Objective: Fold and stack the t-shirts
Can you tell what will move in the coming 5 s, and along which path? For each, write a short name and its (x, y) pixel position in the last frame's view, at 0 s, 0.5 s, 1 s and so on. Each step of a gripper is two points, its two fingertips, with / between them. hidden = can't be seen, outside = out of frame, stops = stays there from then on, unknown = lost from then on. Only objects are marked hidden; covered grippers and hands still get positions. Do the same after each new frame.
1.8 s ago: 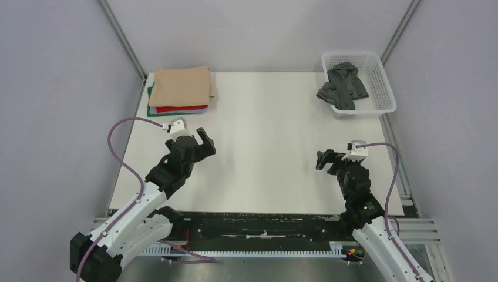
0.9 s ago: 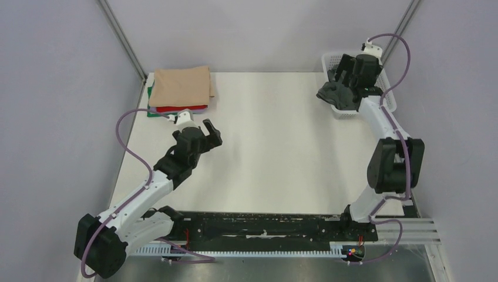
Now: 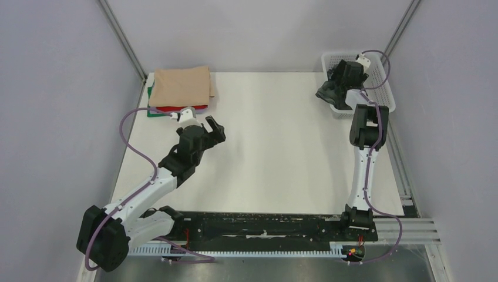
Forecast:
dark grey t-shirt: (342, 86) (342, 86) (348, 69) (339, 58) (292, 99) (280, 123) (278, 141) (281, 148) stops
robot's left gripper: (203, 134)/(222, 127) (204, 137)/(223, 130) (203, 136)/(222, 128) (199, 138)/(217, 131) (193, 143)/(211, 135) (193, 146)/(210, 138) (206, 148)/(224, 141) (230, 135)/(248, 131) (252, 116)/(269, 114) (266, 121)/(271, 120) (261, 126)/(261, 126)
robot's right gripper: (336, 74)/(352, 83) (344, 74)/(346, 76) (354, 55)/(354, 55) (351, 13)/(352, 13) (292, 59)/(293, 59) (266, 95)/(266, 95) (273, 114)/(281, 114) (292, 124)/(313, 124) (300, 161)/(320, 159) (297, 173)/(317, 170) (299, 172)/(312, 170)

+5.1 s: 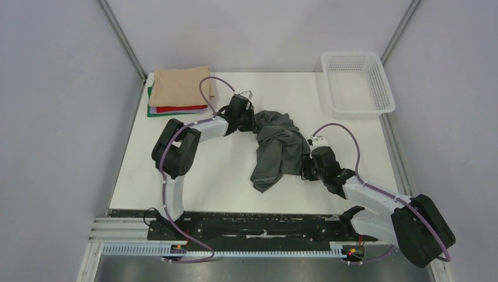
dark grey t-shirt: (279, 148) (273, 145) (261, 121) (239, 150) (257, 159) (259, 153) (258, 150) (260, 145) (262, 142) stops
robot's left gripper: (257, 127)/(257, 127) (243, 111)/(243, 111) (198, 89)/(198, 89) (158, 108)/(158, 108) (210, 96)/(211, 96) (207, 108)/(227, 103) (213, 139)/(233, 134) (223, 139)/(241, 134) (225, 132)/(243, 127) (195, 179)/(215, 171) (200, 194)/(213, 189)
robot's right gripper: (300, 171)/(308, 170) (316, 146)/(316, 146) (335, 109)/(335, 109) (354, 105)/(354, 105) (330, 97)/(330, 97) (308, 113)/(331, 111) (294, 155)/(314, 152) (297, 152)/(317, 152) (303, 141)/(324, 143) (317, 147)/(337, 153) (316, 154)/(337, 161)

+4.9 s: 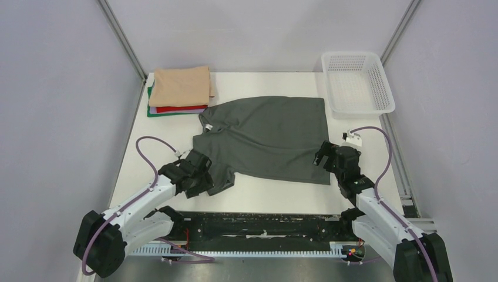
dark grey t-shirt: (262, 141) (262, 141) (262, 141) (262, 141) (262, 142) (263, 142) (264, 127) (244, 130) (231, 170) (259, 177) (262, 176)
robot's left gripper: (199, 193)/(212, 187) (211, 191)/(213, 190) (212, 191)/(212, 191) (211, 191)/(211, 191) (210, 191)/(210, 191) (209, 188)/(209, 188) (200, 130)/(200, 130) (162, 103)/(162, 103) (122, 114)/(122, 114) (193, 93)/(193, 93) (216, 108)/(216, 108)
robot's right gripper: (316, 154)/(337, 160) (319, 157)/(340, 163) (319, 170)/(340, 175) (319, 175)/(333, 179) (320, 181)/(329, 183) (322, 184)/(322, 184) (329, 134)/(329, 134) (351, 111)/(351, 111) (364, 123)/(364, 123) (346, 125)/(346, 125) (335, 126)/(335, 126)

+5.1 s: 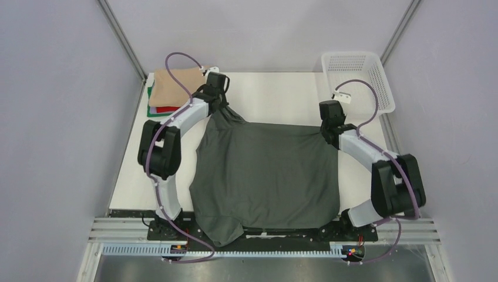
dark grey t-shirt: (263, 176) (263, 176) (263, 176) (263, 176) (263, 176) (263, 174) (262, 167) (259, 149) stops
robot's left gripper: (219, 103)/(222, 102) (218, 101)/(238, 98) (233, 123)/(251, 121) (246, 114)/(264, 109) (230, 106)/(250, 103) (214, 139)/(234, 136) (216, 127)/(235, 124) (219, 109)/(237, 105) (222, 112)/(240, 108) (210, 147)/(230, 142) (208, 156)/(227, 150)
robot's right gripper: (332, 126)/(333, 126) (316, 120)/(338, 125) (308, 138)/(329, 140) (309, 141)/(329, 144) (310, 139)/(331, 140) (306, 145)/(326, 144) (303, 138)/(323, 137) (301, 122)/(321, 121) (303, 123)/(324, 121) (311, 157)/(333, 159) (324, 179)/(342, 185)

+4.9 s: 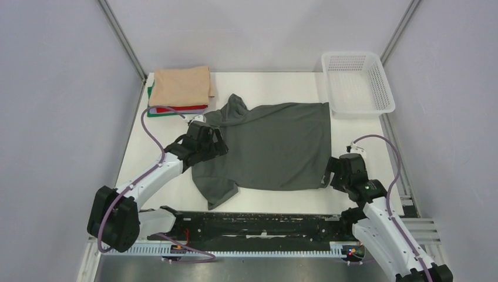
robot's left gripper: (208, 155)/(227, 149) (212, 157)/(230, 151) (211, 158)/(230, 151) (210, 159)/(229, 153) (221, 130)/(240, 123) (222, 109)/(240, 104) (227, 108)/(233, 107) (230, 93)/(230, 93) (223, 86)/(240, 82) (228, 94)/(248, 92) (208, 177)/(228, 174)
robot's right gripper: (323, 177)/(342, 184) (320, 185)/(329, 188) (328, 186)/(328, 186) (328, 187)/(352, 191) (310, 148)/(331, 151) (308, 146)/(329, 147) (309, 148)/(330, 148) (311, 148)/(333, 149) (312, 149)/(334, 150) (314, 145)/(336, 148) (319, 157)/(341, 162)

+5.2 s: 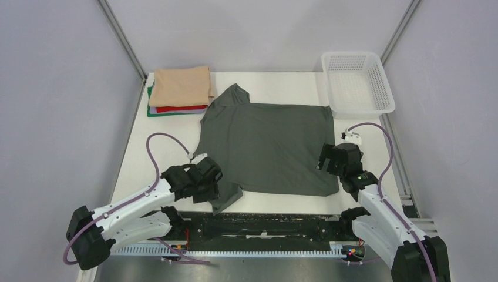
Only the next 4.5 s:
robot's left gripper: (207, 199)/(218, 196) (211, 211)/(220, 210) (222, 210)/(222, 210) (217, 214)/(217, 214) (217, 213)/(217, 213) (217, 212)/(217, 212) (217, 211)/(217, 211) (218, 210)/(218, 210) (228, 196)/(228, 196) (224, 160)/(224, 160)
robot's right gripper: (320, 160)/(341, 165) (322, 161)/(344, 166) (324, 162)/(346, 167) (328, 173)/(349, 181) (330, 183)/(342, 189) (328, 186)/(335, 190) (331, 194)/(338, 197) (329, 196)/(332, 198) (331, 187)/(331, 187) (329, 167)/(329, 167)

